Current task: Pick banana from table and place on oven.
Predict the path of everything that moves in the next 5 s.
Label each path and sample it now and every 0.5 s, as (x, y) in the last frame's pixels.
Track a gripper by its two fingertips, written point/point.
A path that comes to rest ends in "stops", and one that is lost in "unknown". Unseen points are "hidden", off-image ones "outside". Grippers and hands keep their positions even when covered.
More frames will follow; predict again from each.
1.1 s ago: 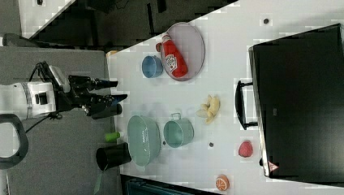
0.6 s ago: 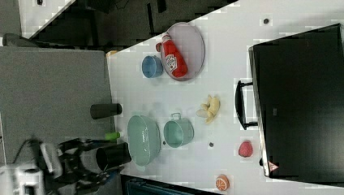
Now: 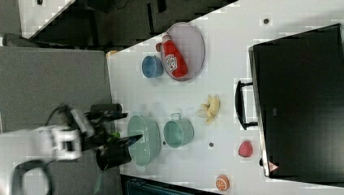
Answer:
peeled toy banana: (210, 109) (210, 109) (210, 109) (210, 109) (193, 106) (175, 103) (158, 100) (153, 95) (149, 90) (240, 114) (298, 131)
black two-finger gripper: (127, 115)/(142, 136) (164, 109)/(178, 129) (194, 105)/(207, 123) (203, 106)/(215, 122) (187, 106)/(199, 119) (171, 105)/(182, 116) (154, 105)/(165, 112) (149, 100)/(160, 108) (144, 95)/(156, 105) (231, 117)/(241, 129) (274, 123)/(285, 138)

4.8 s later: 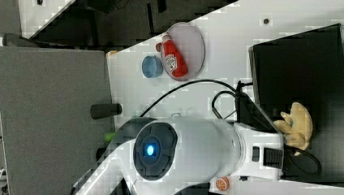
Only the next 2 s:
peeled toy banana: (295, 129) (302, 133) (307, 137) stops
black two-finger gripper: (283, 131)/(292, 143) (260, 112)/(275, 130) (220, 100)/(238, 124) (123, 111)/(141, 136) (73, 117)/(90, 142)

